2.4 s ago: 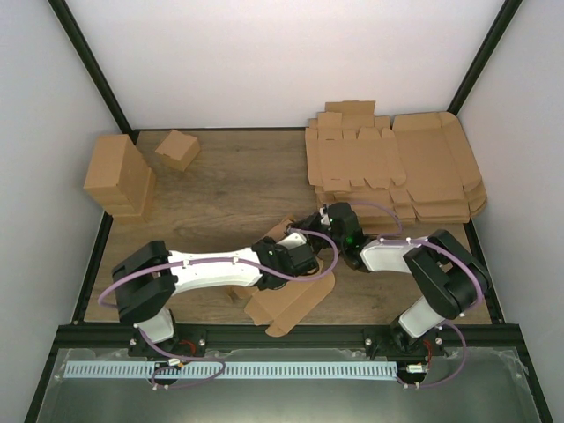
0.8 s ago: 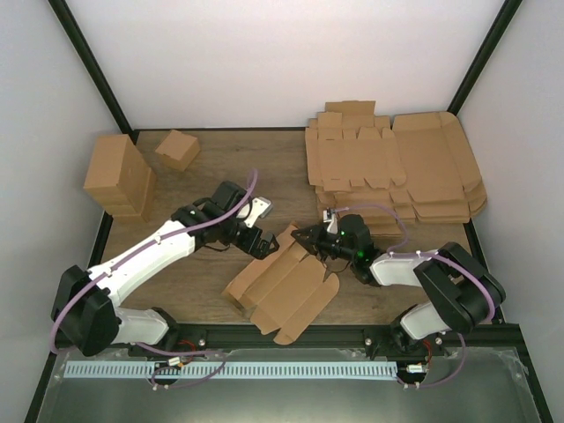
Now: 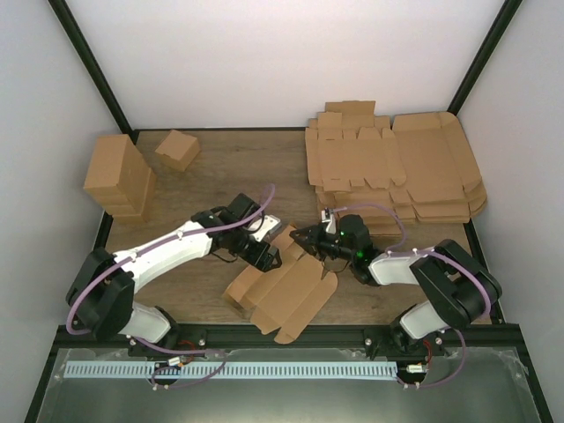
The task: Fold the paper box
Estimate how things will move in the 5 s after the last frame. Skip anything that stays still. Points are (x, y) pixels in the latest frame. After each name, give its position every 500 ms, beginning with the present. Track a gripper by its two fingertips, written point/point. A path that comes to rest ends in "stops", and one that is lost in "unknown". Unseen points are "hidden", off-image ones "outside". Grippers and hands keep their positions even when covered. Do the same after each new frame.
robot's right gripper: (291, 234)/(291, 234) (290, 235)/(290, 236) (290, 236)/(292, 238) (301, 230)/(307, 235) (309, 248)/(309, 248) (310, 258)/(310, 258) (308, 250)/(311, 251) (306, 245)/(310, 247) (300, 248)/(304, 250) (298, 251)/(302, 251) (298, 255)/(302, 256)

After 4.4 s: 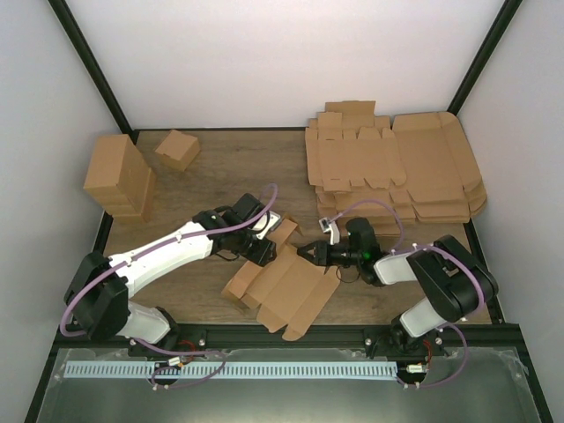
robot's left gripper: (262, 249)/(275, 257) (266, 254)/(278, 263) (266, 256)/(278, 266) (266, 256)/(279, 266) (268, 257)/(280, 266) (269, 257)/(281, 266) (269, 256)/(282, 265) stops
robot's right gripper: (298, 251)/(302, 251) (298, 255)/(302, 256) (297, 250)/(302, 251) (300, 245)/(308, 250) (300, 232)/(305, 236) (297, 239)/(303, 242) (299, 242)/(309, 244) (300, 235)/(306, 233) (309, 238)/(309, 238) (308, 246)/(309, 246) (301, 258)/(303, 257)

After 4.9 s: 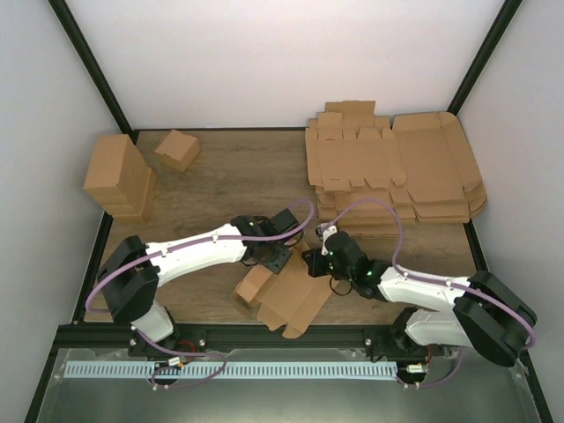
brown cardboard box with flaps: (288, 285) (288, 286) (289, 286) (291, 288) (293, 289) stops
robot's left gripper: (270, 253)/(283, 262) (273, 254)/(286, 264) (273, 254)/(286, 264) (278, 256)/(290, 266) (278, 257)/(291, 267) (278, 258)/(290, 267) (279, 258)/(292, 267) (284, 260)/(296, 269) (286, 256)/(298, 264) (286, 255)/(298, 263) (285, 251)/(297, 259)
robot's right gripper: (302, 255)/(303, 255) (297, 256)/(308, 253) (321, 244)/(333, 244) (304, 256)/(316, 250) (297, 260)/(308, 252) (298, 260)/(307, 254) (300, 256)/(311, 249) (303, 251)/(314, 244) (306, 247)/(307, 247) (306, 245)/(312, 242) (306, 244)/(310, 242)

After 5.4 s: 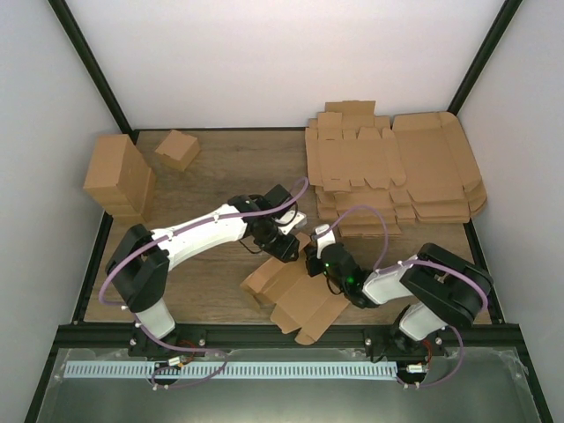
brown cardboard box with flaps: (295, 288) (292, 264) (289, 239) (286, 230) (284, 221) (281, 217) (277, 221) (266, 225) (264, 228) (272, 238) (275, 239)
robot's left gripper: (284, 251)/(296, 258) (278, 245)/(300, 257) (252, 201)/(283, 213) (228, 233)/(252, 221) (232, 219)/(248, 209) (236, 217)/(244, 213) (239, 215)/(239, 215) (241, 207)/(241, 207) (246, 208)/(246, 208) (254, 217)/(254, 217) (256, 219)/(257, 220)
robot's right gripper: (304, 244)/(311, 242) (307, 244)/(308, 244) (320, 223)/(321, 224) (321, 208)/(322, 209) (316, 206)/(317, 207) (316, 206)/(317, 207) (311, 208)/(315, 210) (297, 248)/(316, 251) (302, 228)/(320, 228) (302, 220)/(323, 219) (306, 210)/(325, 211)

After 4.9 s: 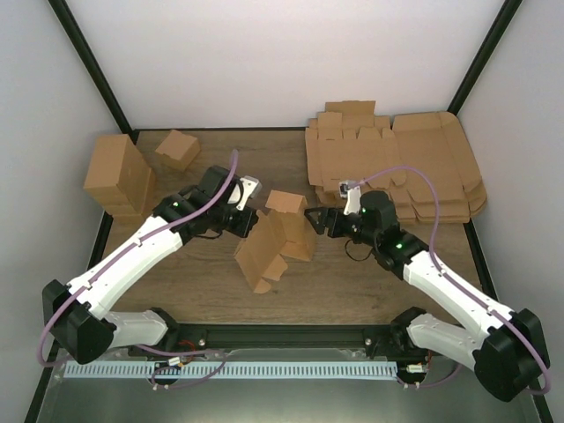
robot's left gripper: (256, 219)/(256, 219) (257, 220)/(263, 223) (254, 204)/(267, 207) (261, 209)/(273, 208) (271, 215)/(277, 214) (272, 216)/(277, 216) (272, 216)/(277, 215) (260, 201)/(271, 201) (245, 217)/(263, 222) (229, 239)/(252, 244) (242, 250)/(263, 257)
robot's right gripper: (306, 211)/(325, 211) (305, 216)/(321, 217) (308, 222)/(324, 223) (308, 222)/(324, 222) (306, 222)/(323, 223) (309, 224)/(326, 223) (314, 227)/(332, 223) (302, 208)/(322, 200) (301, 220)/(321, 211) stops

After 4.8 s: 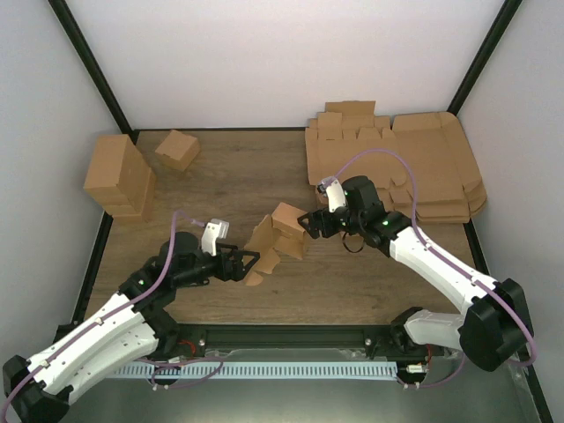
brown cardboard box with flaps: (274, 241) (274, 241) (272, 241) (274, 242) (286, 249) (282, 272) (284, 271) (286, 269) (288, 267) (284, 271) (285, 271)
robot's left gripper: (238, 248)/(260, 255) (241, 254)/(258, 258) (237, 262)/(250, 264) (243, 260)/(244, 260) (262, 240)/(262, 240) (263, 252)/(264, 252) (265, 237)/(269, 240) (259, 230)/(283, 243) (262, 252)/(281, 260) (270, 253)/(272, 254) (269, 252)/(269, 252)
robot's right gripper: (299, 220)/(320, 211) (298, 220)/(319, 210) (298, 220)/(319, 210) (297, 219)/(318, 210) (302, 211)/(325, 203) (302, 232)/(320, 224) (294, 256)/(310, 249) (309, 230)/(326, 226) (314, 229)/(328, 232) (306, 240)/(316, 244) (307, 247)/(314, 250)

